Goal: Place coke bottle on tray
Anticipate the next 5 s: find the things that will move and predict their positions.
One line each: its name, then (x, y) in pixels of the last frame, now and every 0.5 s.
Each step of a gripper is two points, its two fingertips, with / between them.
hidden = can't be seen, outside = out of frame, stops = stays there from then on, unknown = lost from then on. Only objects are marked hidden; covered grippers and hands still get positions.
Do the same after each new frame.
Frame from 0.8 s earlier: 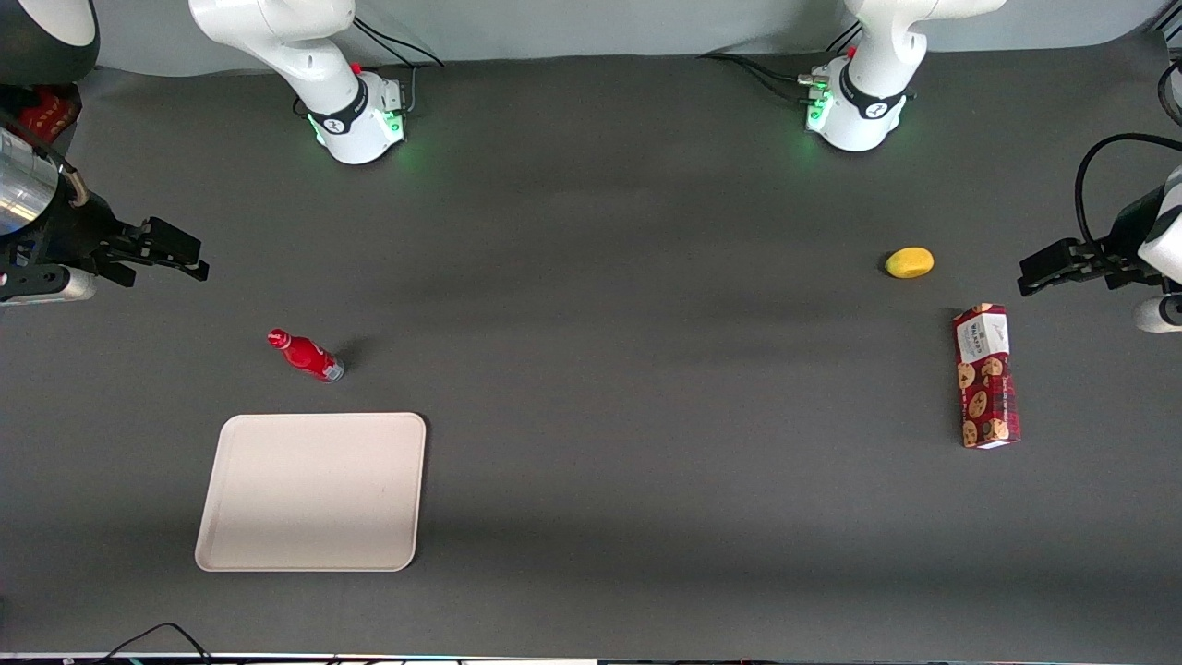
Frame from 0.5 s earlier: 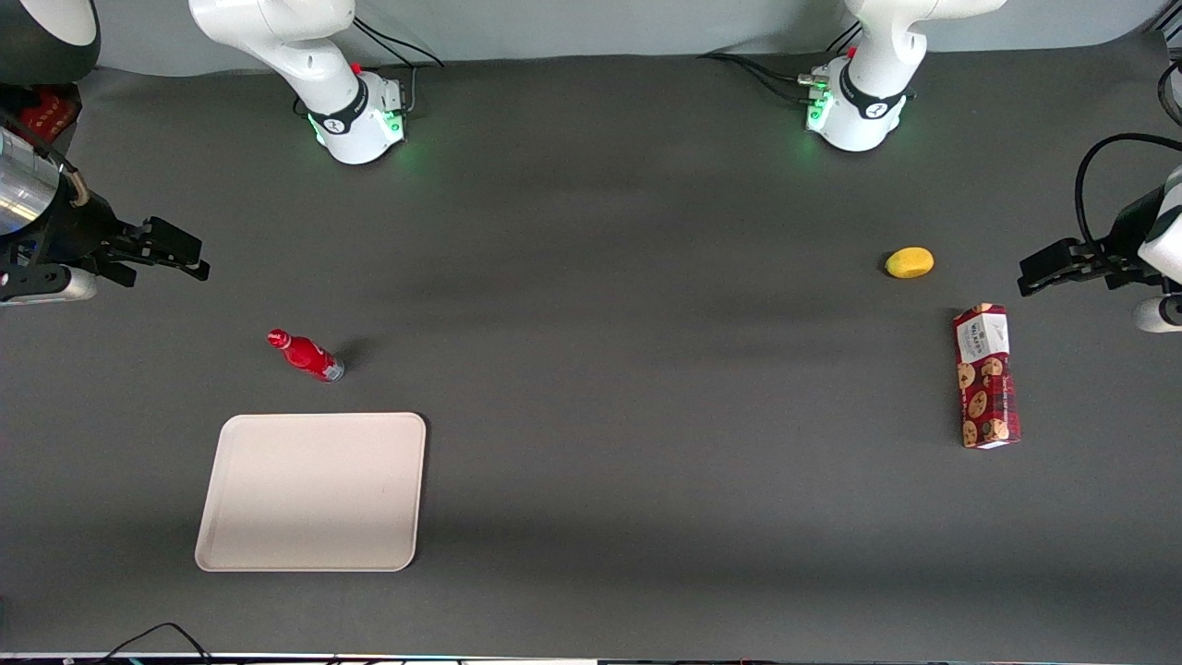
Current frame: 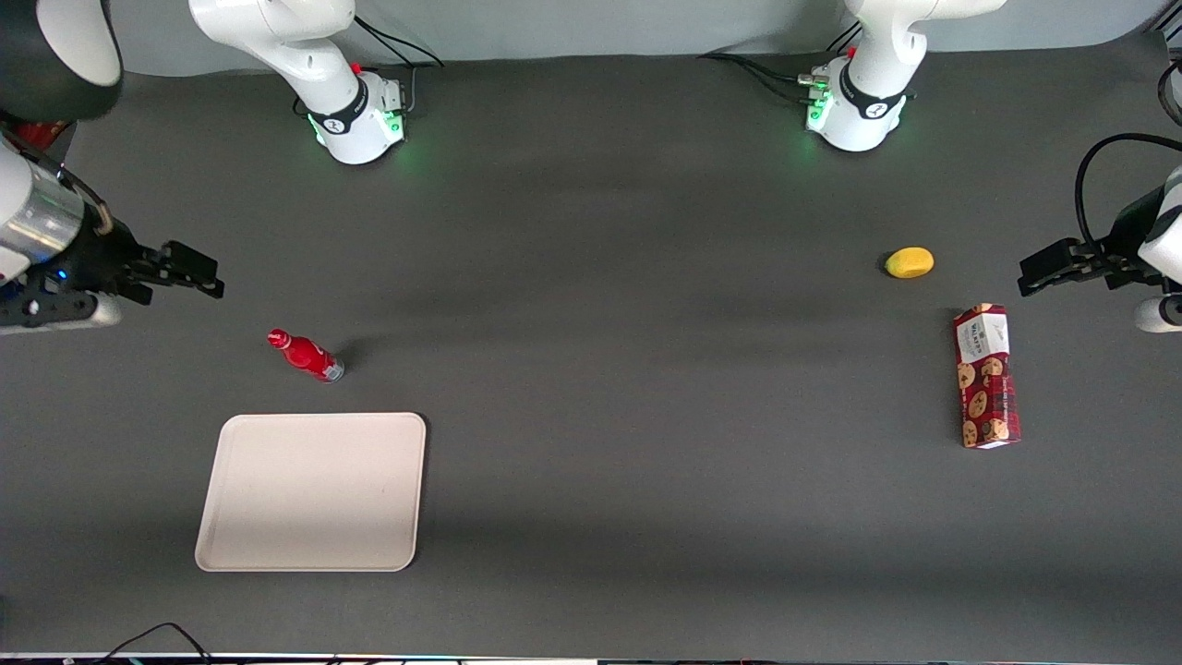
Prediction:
red coke bottle: (308, 357) (308, 357) (308, 357) (308, 357) (308, 357) (307, 356) (267, 340) (212, 358) (198, 413) (187, 468) (195, 492)
gripper: (154, 299)/(219, 293) (194, 351)/(256, 347) (238, 360)/(292, 355) (257, 347)/(308, 342) (265, 344)/(309, 340) (281, 344)/(298, 342) (247, 329)/(267, 327) (152, 319)/(177, 312) (153, 405)/(176, 393) (140, 464)/(160, 449) (159, 491)/(177, 477)

